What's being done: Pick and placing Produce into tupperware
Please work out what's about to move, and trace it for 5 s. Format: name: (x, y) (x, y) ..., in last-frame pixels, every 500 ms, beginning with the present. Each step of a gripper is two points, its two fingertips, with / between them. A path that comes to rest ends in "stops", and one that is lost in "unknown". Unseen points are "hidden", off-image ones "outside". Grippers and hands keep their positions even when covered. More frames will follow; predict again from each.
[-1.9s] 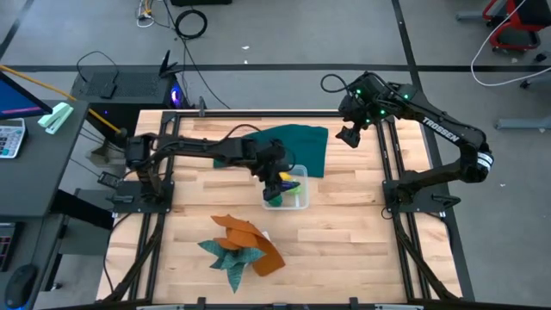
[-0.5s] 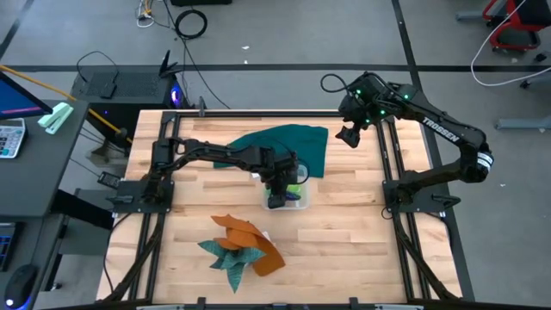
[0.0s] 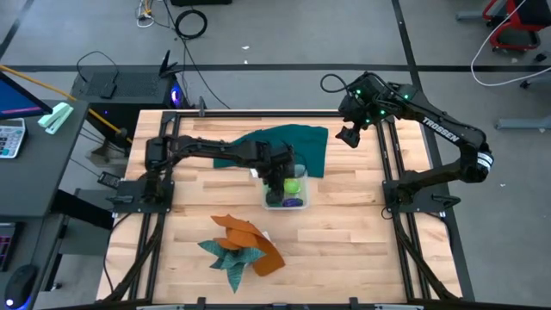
robot's left gripper: (283, 186)/(284, 197) (247, 169)/(256, 175) (233, 182)/(245, 186) (229, 195)/(240, 200) (229, 195)/(240, 199) (230, 195)/(241, 198) stops
robot's right gripper: (337, 137)/(342, 123) (336, 136)/(341, 122) (333, 133)/(339, 119) (332, 132)/(337, 118) (332, 132)/(338, 118) (332, 132)/(338, 118) (332, 132)/(338, 118) (332, 132)/(338, 118) (336, 137)/(341, 124) (335, 161)/(339, 149) (337, 178)/(337, 165)

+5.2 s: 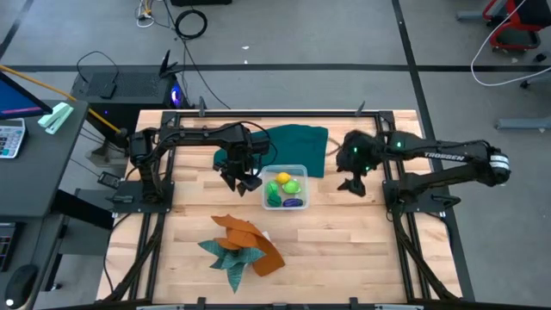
robot's right gripper: (338, 188)/(337, 173) (336, 213)/(338, 196) (338, 224)/(340, 206) (334, 222)/(336, 203) (330, 225)/(332, 207) (330, 225)/(331, 207) (324, 241)/(321, 222) (309, 239)/(306, 221) (307, 251)/(303, 233) (307, 251)/(302, 233) (303, 252)/(298, 234)

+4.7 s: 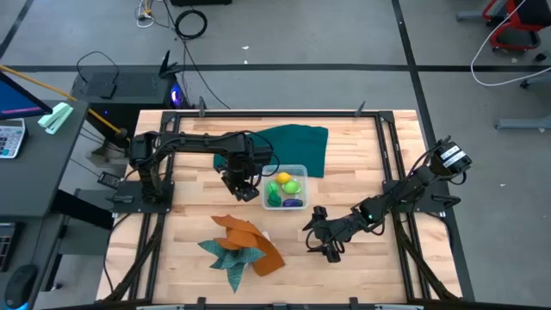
robot's right gripper: (307, 251)/(302, 232) (298, 252)/(293, 234) (284, 257)/(279, 240) (275, 265)/(269, 248) (271, 274)/(264, 256) (272, 276)/(264, 259) (264, 280)/(257, 264) (263, 278)/(258, 265) (262, 277)/(259, 269) (268, 280)/(265, 271) (268, 285)/(262, 266)

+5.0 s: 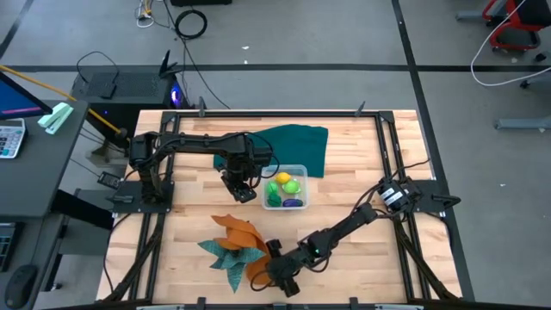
robot's right gripper: (268, 285)/(262, 266) (261, 288)/(254, 267) (259, 288)/(253, 267) (258, 285)/(252, 267) (260, 286)/(254, 269) (259, 284)/(254, 271) (263, 285)/(260, 276) (272, 281)/(269, 272) (291, 271)/(289, 262) (296, 265)/(295, 256) (296, 265)/(294, 250)

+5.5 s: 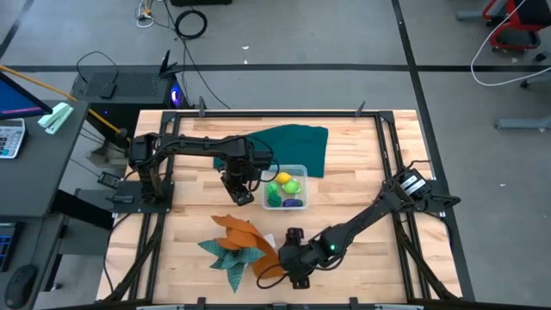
robot's left gripper: (231, 195)/(235, 202) (229, 195)/(233, 202) (229, 195)/(232, 202) (229, 195)/(232, 202) (229, 194)/(233, 201) (233, 194)/(236, 201) (228, 165)/(231, 171) (218, 120)/(220, 126) (232, 120)/(233, 126) (243, 128)/(245, 134) (244, 129)/(245, 134)
robot's right gripper: (284, 273)/(282, 250) (278, 279)/(276, 256) (276, 279)/(274, 260) (280, 271)/(279, 258) (296, 258)/(295, 243) (303, 223)/(304, 209) (299, 204)/(300, 190) (281, 184)/(284, 172) (279, 187)/(282, 176) (279, 191)/(281, 180) (280, 195)/(282, 182)

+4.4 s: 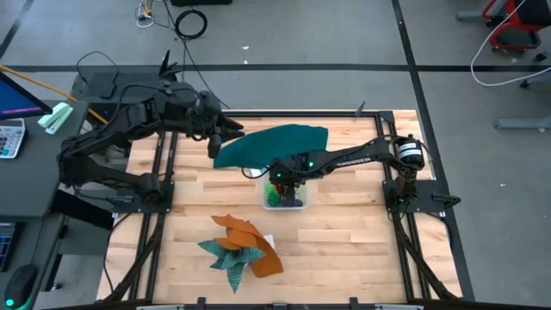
robot's left gripper: (242, 126)/(244, 132) (244, 129)/(245, 134) (244, 128)/(245, 133) (252, 139)/(252, 143) (220, 148)/(220, 148) (193, 151)/(193, 151) (198, 157)/(198, 157) (206, 166)/(206, 166) (210, 173)/(210, 173) (212, 176)/(212, 177) (213, 177)/(213, 177)
robot's right gripper: (279, 191)/(282, 180) (279, 194)/(281, 182) (283, 195)/(287, 176) (291, 184)/(297, 164) (296, 178)/(305, 158) (295, 178)/(305, 160) (294, 179)/(306, 162) (293, 178)/(306, 163) (293, 180)/(306, 164) (304, 178)/(307, 174) (322, 180)/(322, 180)

